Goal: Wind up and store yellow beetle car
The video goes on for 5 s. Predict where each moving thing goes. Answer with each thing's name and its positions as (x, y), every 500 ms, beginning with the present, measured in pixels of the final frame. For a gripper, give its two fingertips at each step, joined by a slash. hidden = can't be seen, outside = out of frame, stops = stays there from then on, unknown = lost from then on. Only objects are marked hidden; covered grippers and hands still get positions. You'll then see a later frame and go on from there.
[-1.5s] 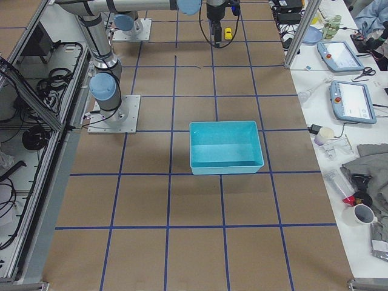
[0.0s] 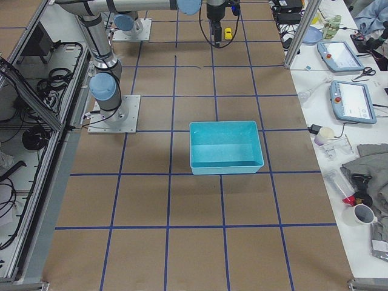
robot's left gripper: outside outside outside outside outside outside outside outside/(212, 1) outside/(216, 2) (215, 3)/(224, 9) (217, 10)/(228, 14)

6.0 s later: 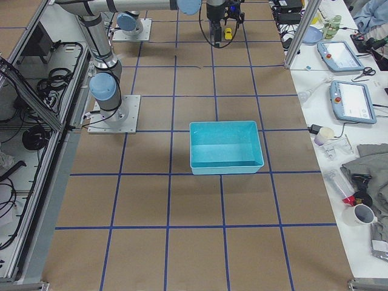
robot's left gripper: (226, 27)/(237, 30) (225, 30)/(237, 32) (224, 31)/(235, 33) (225, 33)/(231, 34) (223, 32)/(229, 33) (221, 33)/(227, 35) (221, 33)/(227, 35) (221, 31)/(227, 32) (221, 29)/(227, 31) stops

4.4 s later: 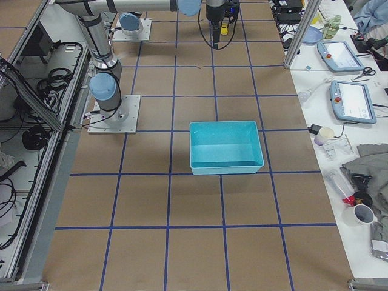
yellow beetle toy car: (224, 28) (224, 27) (225, 35) (226, 44) (228, 65) (229, 78) (230, 85) (230, 90) stops
robot's left gripper: (221, 29)/(226, 30) (221, 27)/(226, 28) (222, 23)/(232, 25) (220, 18)/(233, 20) (222, 7)/(233, 11) outside outside outside outside outside outside
robot's right gripper: (214, 37)/(216, 48) (214, 37)/(216, 48) (214, 37)/(215, 48) (214, 37)/(215, 49) (214, 37)/(215, 49) (214, 37)/(215, 49) (214, 38)/(215, 49) (215, 38)/(216, 50) (222, 47)/(225, 58) (223, 61)/(234, 70) (221, 76)/(236, 80)

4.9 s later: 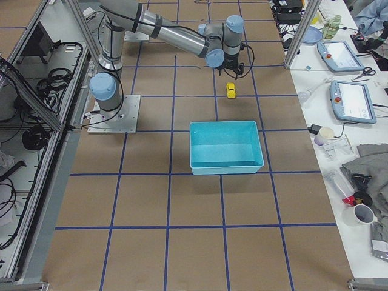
yellow beetle toy car: (230, 90) (230, 90) (230, 90) (230, 90) (231, 89) (232, 95) (231, 113) (230, 131) (226, 147) (220, 155) (219, 155)
robot's right gripper: (221, 75)/(236, 79) (222, 82)/(237, 82) (223, 87)/(238, 85) (224, 88)/(238, 87) (226, 89)/(234, 89) (231, 83)/(238, 83) (235, 91)/(243, 91) (231, 124)/(240, 123) (219, 147)/(228, 146) (215, 154)/(223, 153) (213, 151)/(228, 151)

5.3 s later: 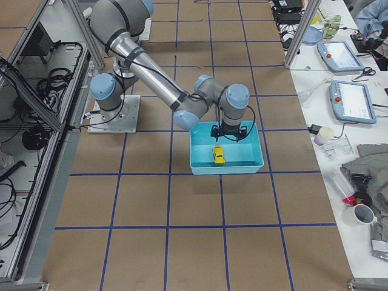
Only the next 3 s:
robot's right gripper: (217, 141)/(236, 142) (220, 107)/(240, 111) (217, 69)/(236, 76) (213, 41)/(226, 50) (209, 28)/(216, 39) (210, 28)/(215, 39) (212, 32)/(215, 43)

